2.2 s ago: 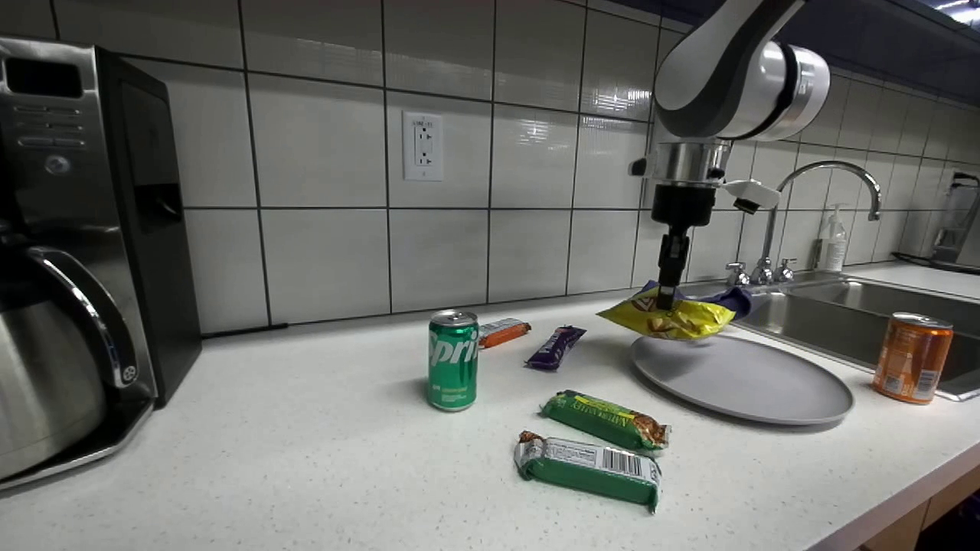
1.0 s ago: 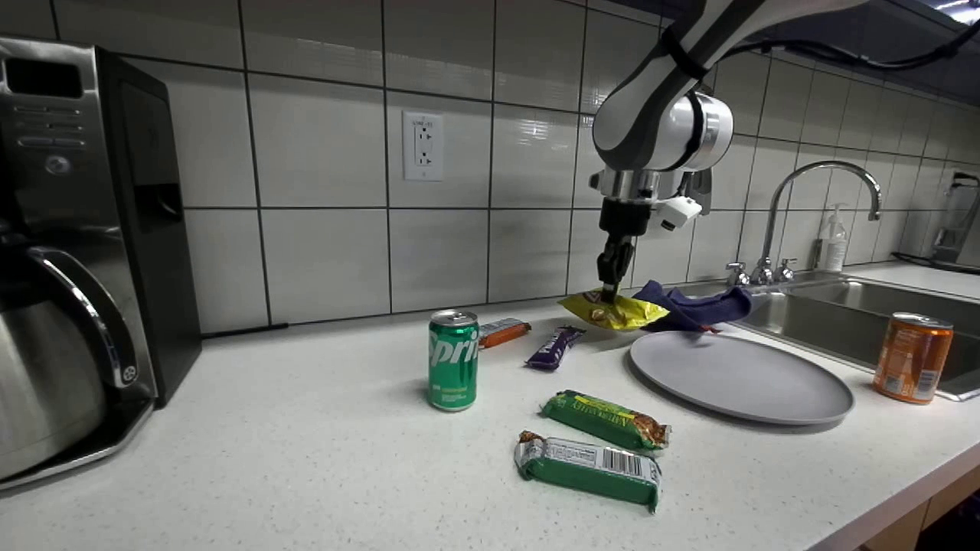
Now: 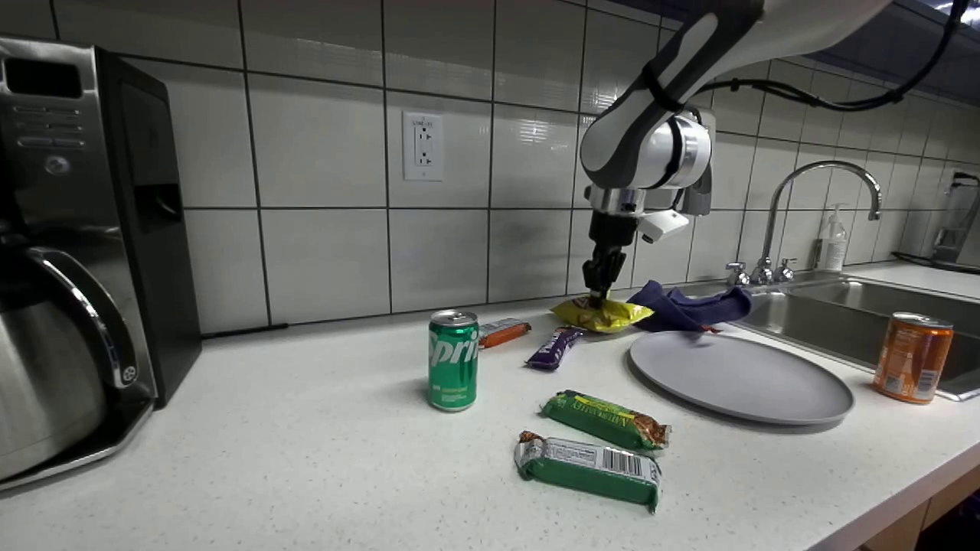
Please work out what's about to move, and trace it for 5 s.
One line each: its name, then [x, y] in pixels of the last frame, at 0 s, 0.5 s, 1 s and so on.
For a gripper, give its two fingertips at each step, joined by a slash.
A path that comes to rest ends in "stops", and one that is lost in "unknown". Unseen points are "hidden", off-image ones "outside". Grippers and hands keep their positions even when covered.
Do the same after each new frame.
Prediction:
gripper: [598, 306]/[595, 308] [599, 294]/[585, 304] [595, 278]/[574, 289] [596, 282]/[574, 293] [597, 285]/[573, 294] [600, 293]/[565, 300] [602, 310]/[556, 314] [600, 329]/[544, 331] [589, 341]/[533, 340] [583, 346]/[528, 343] [565, 349]/[540, 348]

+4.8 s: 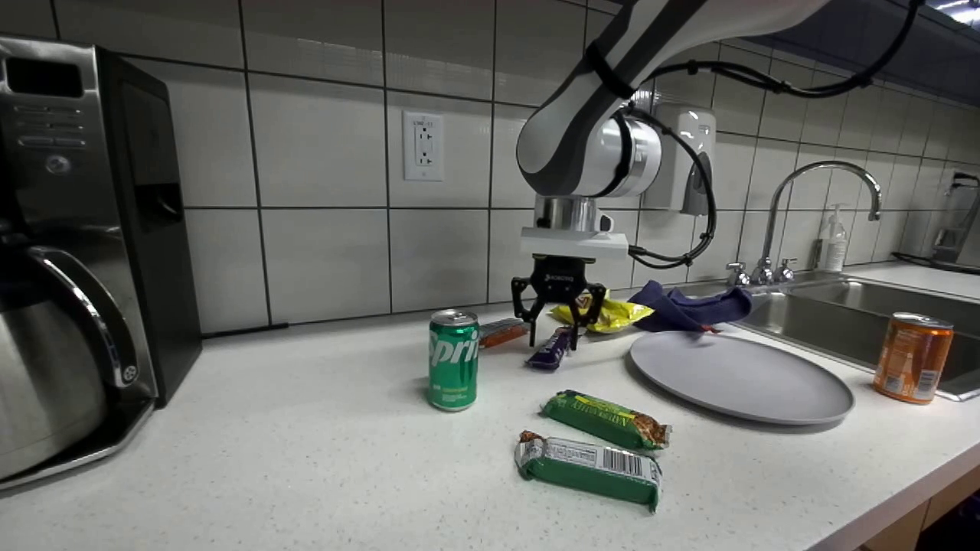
purple snack bar: [554, 347] [553, 348] [554, 340] [584, 330] [613, 320] [647, 316] [690, 324] [724, 335] [753, 340] [780, 343] [796, 351]
gripper: [572, 348]/[533, 345] [558, 349]/[547, 348] [558, 340]/[548, 340] [568, 325]/[558, 325] [601, 318]/[591, 318] [649, 316]/[638, 316] [687, 326]/[676, 327] [722, 333]/[710, 334] [753, 340]/[741, 341] [782, 343]/[769, 344] [798, 348]/[785, 349]

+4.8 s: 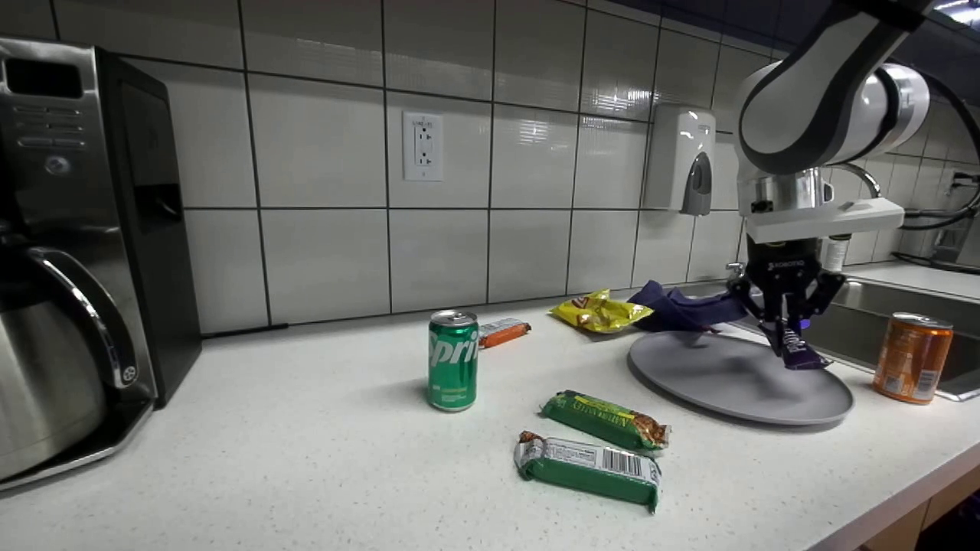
purple snack bar: [792, 346] [801, 358] [810, 370] [814, 377] stops
gripper: [793, 345]/[780, 346] [805, 356]/[792, 357] [813, 370]/[800, 371] [819, 374]/[797, 376] [823, 353]/[761, 359] [779, 327]/[713, 334] [733, 310]/[671, 315] [690, 307]/[633, 307] [664, 311]/[609, 310] stops

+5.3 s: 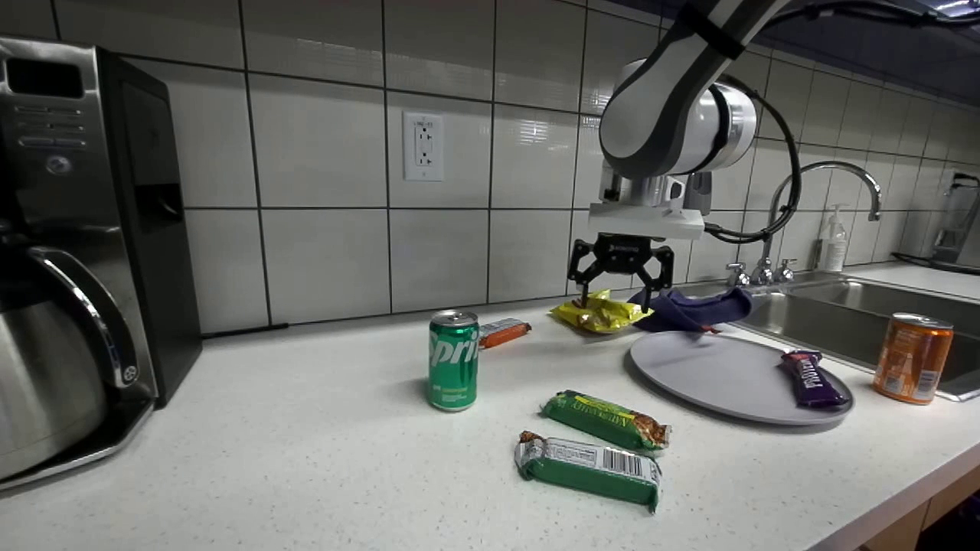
orange and silver snack bar: [495, 334] [495, 334] [495, 334] [495, 334] [495, 334] [495, 334] [485, 332] [481, 332] [489, 323] [498, 313] [507, 303]
gripper: [641, 310]/[585, 306] [607, 309]/[553, 302] [570, 313]/[518, 302] [540, 315]/[491, 302] [525, 320]/[476, 308] [516, 334]/[468, 321] [502, 335]/[469, 326] [495, 334]/[474, 328] [495, 324]/[474, 318] [501, 308]/[479, 303] [522, 306]/[499, 301]

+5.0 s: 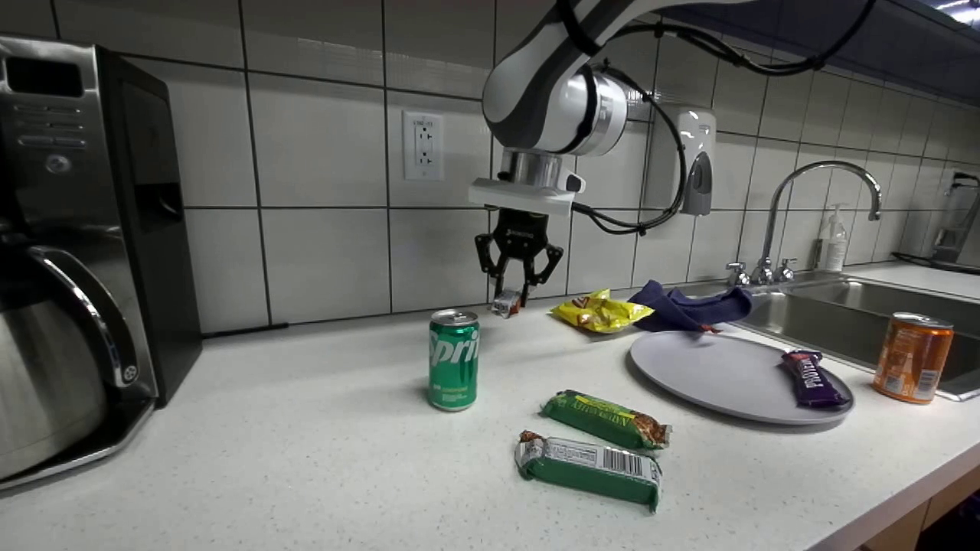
orange and silver snack bar: [507, 303] [535, 307] [570, 300] [612, 305] [654, 313] [685, 322] [710, 332] [729, 344] [748, 355] [756, 361] [760, 364]
gripper: [522, 306]/[499, 301] [551, 308]/[527, 304] [584, 302]/[559, 298] [625, 307]/[598, 303] [671, 312]/[643, 310] [703, 322]/[674, 321] [729, 334]/[700, 333] [754, 343]/[724, 343] [771, 354]/[739, 353] [778, 364]/[746, 364] [792, 355]/[725, 354]

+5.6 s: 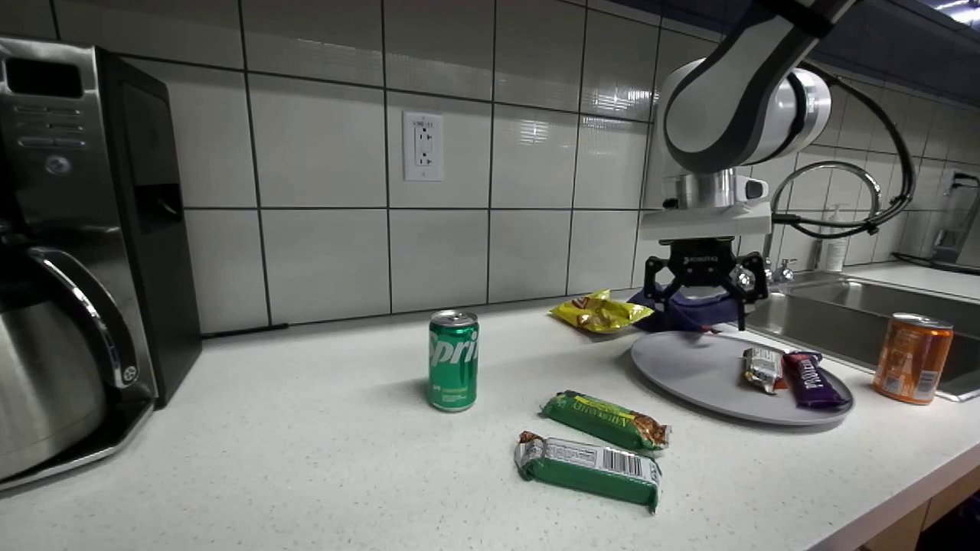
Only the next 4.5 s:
gripper: [737, 327]/[670, 326] [692, 319]/[627, 317] [690, 319]/[625, 316] [690, 319]/[625, 316] [684, 319]/[620, 317] [660, 319]/[600, 323] [632, 329]/[580, 336] [613, 349]/[570, 357] [620, 371]/[588, 384] [623, 374]/[591, 388]

